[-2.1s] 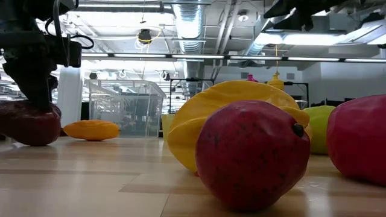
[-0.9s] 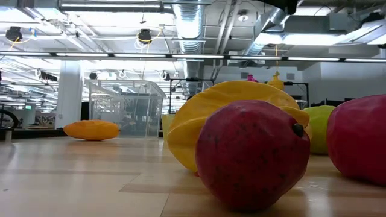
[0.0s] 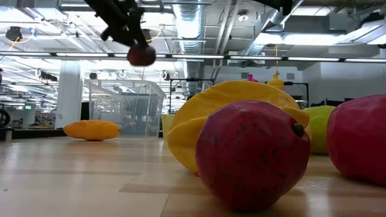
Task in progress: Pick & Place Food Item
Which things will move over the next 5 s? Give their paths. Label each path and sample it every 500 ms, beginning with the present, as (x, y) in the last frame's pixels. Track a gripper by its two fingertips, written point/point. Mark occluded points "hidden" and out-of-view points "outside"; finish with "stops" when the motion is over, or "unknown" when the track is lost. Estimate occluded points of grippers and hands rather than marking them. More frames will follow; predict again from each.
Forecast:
dark red-purple fruit: (141, 55) (134, 86) (134, 100) (130, 108) (129, 112) (131, 116) (134, 125) (133, 125) stops
robot's left gripper: (140, 50)/(146, 47) (140, 80)/(142, 80) (141, 95)/(142, 95) (136, 101)/(138, 101) (137, 105)/(140, 105) (138, 109)/(141, 108) (140, 107)/(143, 105) (133, 54)/(135, 48) (63, 52)/(50, 39) (54, 98)/(38, 95) (74, 99)/(73, 99)

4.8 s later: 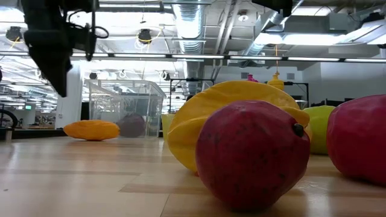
orange oblong fruit: (92, 130) (92, 130) (92, 130) (95, 130) (97, 130) (97, 130) (103, 129) stops
robot's left gripper: (64, 96)/(62, 93) (82, 109)/(85, 112) (80, 116)/(85, 122) (69, 128)/(72, 122) (88, 101)/(100, 100) (88, 112)/(89, 112) (90, 118)/(90, 118) (115, 114)/(115, 114) (114, 101)/(114, 101) (96, 105)/(97, 105) (91, 109)/(107, 101)
robot's right gripper: outside/(251, 1) outside/(251, 2) outside/(251, 2) outside/(251, 2) outside/(251, 3) outside/(251, 6) outside/(251, 6) outside/(251, 6) outside/(252, 7) outside/(252, 11) outside/(252, 11)

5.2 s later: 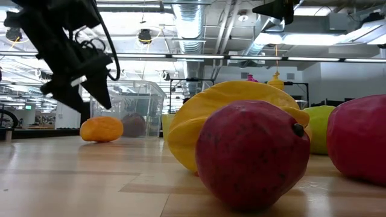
orange oblong fruit: (101, 129) (111, 109) (120, 88) (130, 68) (130, 4) hidden (128, 21) (139, 66) (131, 96) (129, 107) (126, 119)
robot's left gripper: (89, 114)/(109, 107) (88, 135)/(109, 129) (95, 137)/(104, 133) (126, 79)/(132, 67) (135, 14)/(135, 0) outside (133, 30)/(135, 19) (133, 74)/(138, 73) (124, 100)/(129, 101) (124, 104)/(130, 106) (129, 98)/(139, 99)
robot's right gripper: outside/(252, 11) outside/(252, 11) outside/(252, 13) outside/(253, 2) outside outside outside outside outside outside outside/(270, 3)

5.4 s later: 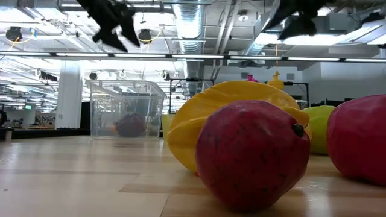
red-orange mango: hidden hidden hidden hidden (285, 56) (242, 1) (228, 2) (218, 1) (213, 0) (213, 0) (192, 6)
robot's left gripper: (129, 54)/(140, 49) (132, 31)/(141, 21) (137, 38)/(146, 28) (137, 38)/(146, 28) (145, 32)/(153, 17) (184, 1)/outside (214, 15)/outside (217, 9)/outside (217, 9)/outside (217, 7)/outside (205, 9)/outside
robot's right gripper: (266, 28)/(274, 41) (299, 87)/(311, 92) (301, 134)/(318, 139) (312, 137)/(322, 140) (251, 40)/(259, 55) outside outside/(217, 1) outside outside outside outside

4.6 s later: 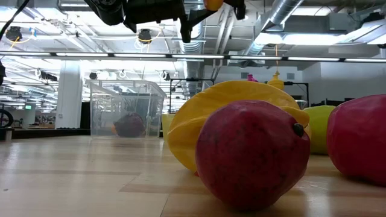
red-orange mango: (213, 0) (186, 7) (143, 49) (131, 80) (130, 91) (130, 96) (123, 119) (120, 128) stops
robot's left gripper: (217, 6)/outside (194, 16)/outside (129, 58)/(135, 56) (119, 85)/(124, 87) (120, 94)/(122, 96) (122, 94)/(123, 97) (140, 54)/(145, 52) outside (138, 1)/outside (141, 5)/outside (141, 5)/outside
robot's right gripper: outside outside outside outside outside outside outside/(246, 15) (361, 60)/(365, 70) outside outside outside

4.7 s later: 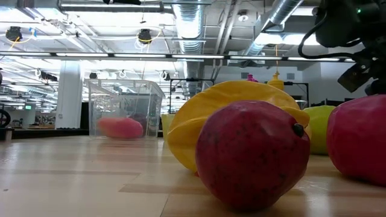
round red fruit: hidden hidden (321, 76) (262, 23) (242, 0) (238, 0) (236, 4) (233, 7) (232, 7) (230, 6) (227, 5)
robot's left gripper: (141, 5)/outside (143, 5)/outside (144, 5)/outside (159, 19)/(165, 7) outside outside (221, 1)/outside (221, 11)/outside (215, 9)/outside (220, 11)/outside (223, 11)/outside
robot's right gripper: outside outside (326, 63)/(325, 83) (260, 11)/(260, 35) outside outside/(242, 1) outside/(240, 7) outside/(237, 13) outside/(237, 12) outside/(234, 13) outside/(232, 11)

